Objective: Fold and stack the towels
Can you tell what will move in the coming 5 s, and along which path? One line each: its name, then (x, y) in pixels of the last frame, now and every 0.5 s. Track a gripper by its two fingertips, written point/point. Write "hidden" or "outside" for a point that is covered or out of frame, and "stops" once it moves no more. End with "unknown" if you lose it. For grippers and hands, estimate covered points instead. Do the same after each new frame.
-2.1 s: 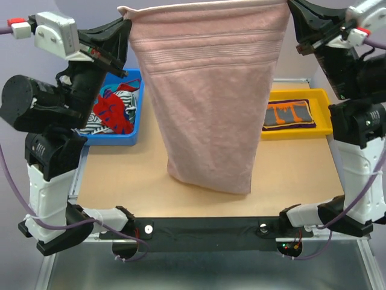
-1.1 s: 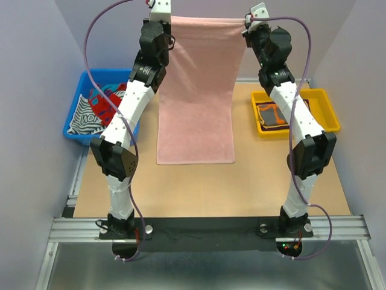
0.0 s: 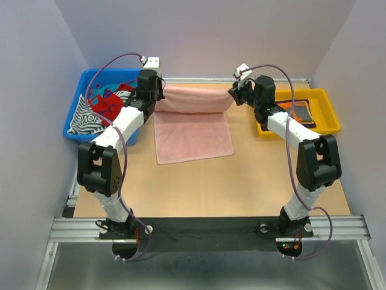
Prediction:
pink towel: (194, 124) (192, 126) (194, 127) (200, 130) (201, 132) (202, 133) stops
robot's left gripper: (156, 88)/(156, 88) (156, 114)/(156, 114) (160, 138)/(160, 138) (171, 144)/(171, 144) (170, 134)/(170, 134) (168, 132)/(168, 132) (169, 155)/(169, 155) (170, 154)/(170, 154) (169, 142)/(169, 142) (166, 122)/(166, 122) (167, 143)/(167, 143)
robot's right gripper: (231, 89)/(231, 89) (230, 103)/(230, 103) (230, 132)/(230, 132) (241, 139)/(241, 139) (244, 128)/(244, 128) (245, 123)/(245, 123) (241, 145)/(241, 145) (241, 148)/(241, 148) (241, 143)/(241, 143) (245, 120)/(245, 120) (244, 133)/(244, 133)

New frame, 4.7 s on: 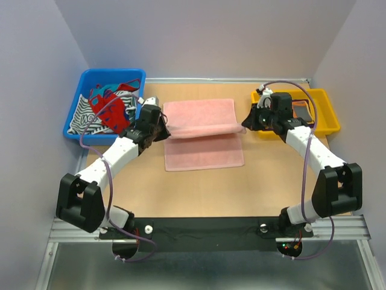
pink towel: (202, 135) (202, 136) (201, 137) (200, 138) (200, 138) (199, 138) (200, 140) (203, 144) (205, 146) stops
robot's left gripper: (166, 132)/(166, 132) (168, 151)/(168, 151) (159, 160)/(166, 157) (151, 156)/(166, 150) (162, 148)/(173, 145) (162, 167)/(171, 165) (162, 167)/(171, 164) (166, 177)/(174, 174) (170, 130)/(180, 124) (173, 109)/(180, 106) (166, 113)/(174, 109)
robot's right gripper: (245, 123)/(245, 123) (242, 144)/(242, 144) (242, 152)/(247, 152) (239, 152)/(244, 151) (227, 149)/(231, 148) (231, 160)/(235, 159) (229, 164)/(233, 164) (236, 175)/(240, 176) (225, 115)/(231, 117) (226, 107)/(231, 109) (231, 107)/(236, 109)

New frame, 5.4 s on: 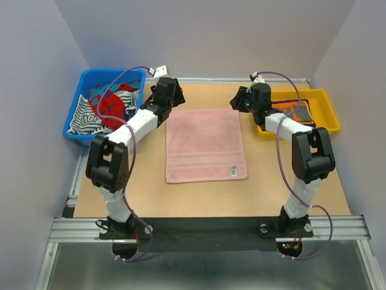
pink towel: (205, 146) (206, 147) (209, 159) (212, 169) stops
robot's left gripper: (167, 99)/(180, 95) (175, 149)/(190, 149) (183, 175)/(198, 175) (180, 170)/(199, 170) (149, 130)/(171, 130) (149, 127)/(169, 131) (145, 130)/(165, 133) (145, 132)/(165, 135) (153, 128)/(172, 133) (162, 122)/(176, 130) (166, 129)/(178, 137)
robot's right gripper: (229, 102)/(236, 102) (226, 149)/(233, 148) (231, 171)/(238, 170) (231, 171)/(245, 169) (225, 135)/(244, 129) (239, 128)/(250, 121) (237, 128)/(243, 122) (238, 132)/(244, 125) (238, 132)/(242, 128) (238, 132)/(239, 131) (238, 132)/(238, 132)

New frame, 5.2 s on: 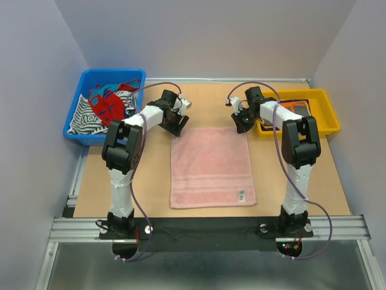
pink towel: (211, 168) (211, 169) (210, 169) (210, 169) (209, 169) (209, 168) (207, 162) (204, 155) (203, 152) (203, 161) (203, 162)
robot's left gripper: (168, 129)/(179, 136) (171, 130)/(177, 134) (163, 132)/(173, 137) (167, 131)/(175, 137) (169, 130)/(177, 135) (175, 132)/(175, 132) (172, 118)/(172, 118) (169, 106)/(169, 106) (165, 123)/(165, 123) (163, 146)/(163, 146) (165, 150)/(165, 150)
robot's right gripper: (238, 132)/(238, 132) (238, 132)/(238, 132) (238, 133)/(238, 132) (237, 133)/(238, 132) (237, 133)/(238, 132) (237, 132)/(238, 132) (237, 116)/(238, 115) (239, 113)/(239, 112) (240, 126)/(241, 126) (239, 144)/(240, 144) (239, 152)/(240, 152)

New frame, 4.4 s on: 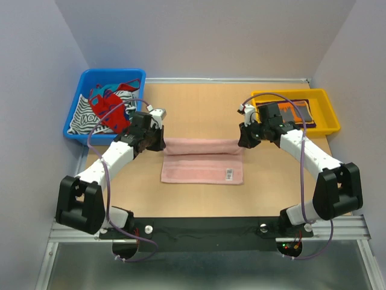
pink towel: (203, 161) (203, 162) (203, 161) (204, 157) (206, 153) (206, 151) (206, 151) (206, 152) (206, 152) (206, 152) (205, 155)
robot's left gripper: (164, 145)/(164, 145) (165, 149)/(165, 149) (168, 157)/(168, 157) (169, 143)/(169, 143) (167, 133)/(167, 133) (168, 148)/(168, 148) (167, 155)/(170, 155) (160, 162)/(172, 159) (176, 136)/(187, 133) (183, 163)/(189, 163) (180, 157)/(186, 156)
robot's right gripper: (240, 143)/(240, 143) (239, 151)/(240, 151) (239, 159)/(240, 159) (241, 141)/(241, 141) (244, 130)/(245, 129) (244, 143)/(244, 143) (242, 148)/(244, 148) (238, 157)/(247, 155) (231, 136)/(239, 136) (230, 158)/(237, 158) (230, 154)/(236, 154)

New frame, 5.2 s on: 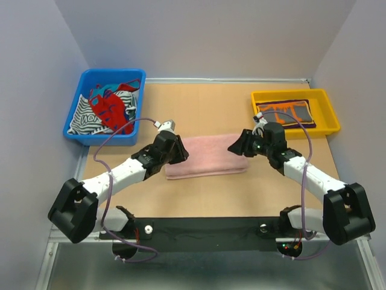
robot's left gripper: (181, 155)/(188, 153) (174, 172)/(176, 170) (169, 170)/(172, 168) (163, 168)/(166, 166) (174, 142)/(193, 141) (233, 159)/(247, 170) (234, 164)/(244, 176) (239, 171)/(240, 173) (239, 163)/(239, 163) (239, 163)/(239, 163) (237, 166)/(237, 166)
robot's right gripper: (227, 148)/(233, 149) (234, 172)/(240, 174) (229, 156)/(233, 158) (236, 164)/(241, 166) (250, 149)/(269, 154) (264, 150)/(283, 158) (260, 151)/(279, 159) (256, 155)/(274, 163) (240, 154)/(252, 163) (231, 150)/(238, 161) (238, 146)/(247, 156)

